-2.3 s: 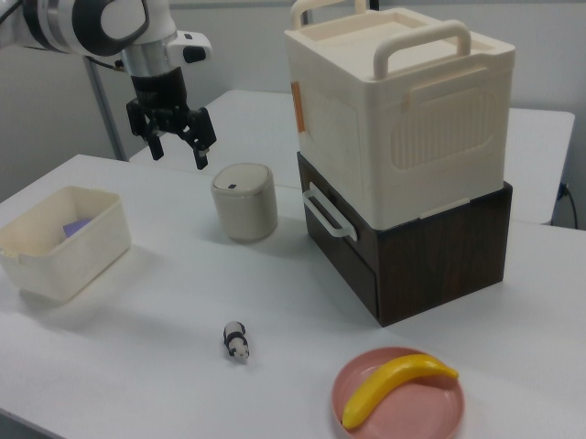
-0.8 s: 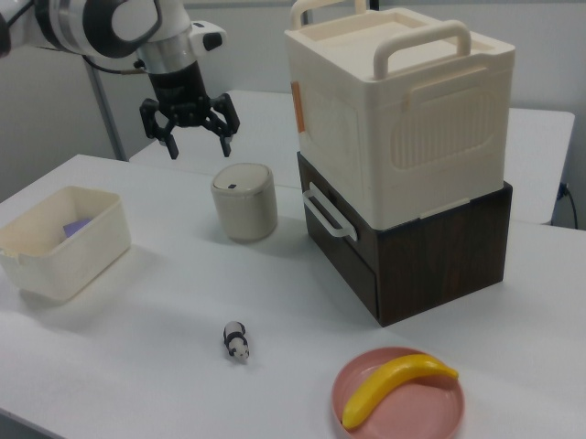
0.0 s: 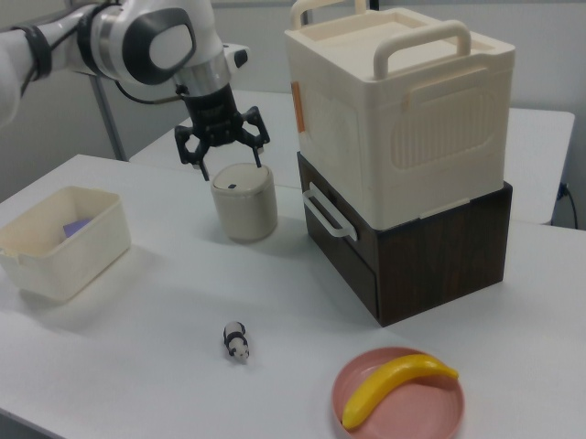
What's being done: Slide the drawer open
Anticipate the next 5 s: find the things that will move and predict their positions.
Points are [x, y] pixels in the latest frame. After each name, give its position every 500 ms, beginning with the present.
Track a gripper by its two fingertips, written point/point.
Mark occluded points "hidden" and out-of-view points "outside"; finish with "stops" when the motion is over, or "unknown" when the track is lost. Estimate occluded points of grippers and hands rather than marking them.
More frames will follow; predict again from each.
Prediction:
gripper: [259, 166]/[212, 179] [278, 177]/[233, 192] [302, 199]/[258, 215] [312, 199]/[269, 217] [319, 199]/[278, 217] [321, 201]/[280, 219] [321, 204]/[280, 222] [320, 210]/[283, 227] [321, 206]/[285, 222] [321, 206]/[290, 221] [320, 210]/[293, 223]

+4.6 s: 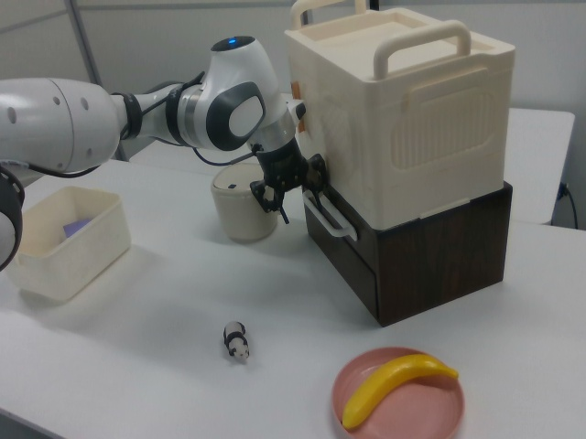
dark wooden drawer with white handle: [386, 197] [386, 197] [386, 197] [385, 197] [384, 197] [383, 198] [383, 198] [382, 199] [379, 200] [376, 201] [369, 203]
gripper: [321, 207]/[291, 221] [320, 211]/[294, 223] [321, 207]/[299, 218] [319, 209]/[302, 217] [318, 209]/[304, 216] [315, 211]/[308, 214] [314, 211]/[309, 214] [314, 211]/[309, 214] [313, 211]/[307, 214] [307, 213]/[302, 216] [299, 216]/[294, 218]

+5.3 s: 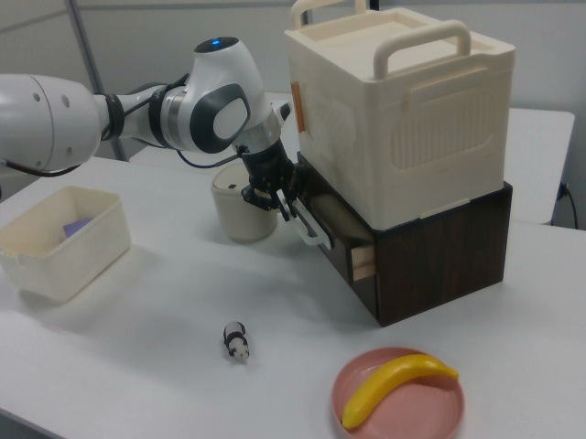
dark wooden drawer with white handle: [365, 205] [354, 209] [350, 210] [348, 211] stops
gripper: [295, 217]/[290, 219] [283, 219]/[278, 222] [275, 223]/[271, 225] [273, 225]/[269, 227] [273, 226]/[269, 227] [270, 220]/[264, 223] [269, 216]/[261, 220] [260, 190]/[239, 198] [228, 171]/[184, 176] [205, 170]/[167, 164] [200, 162]/[164, 154]

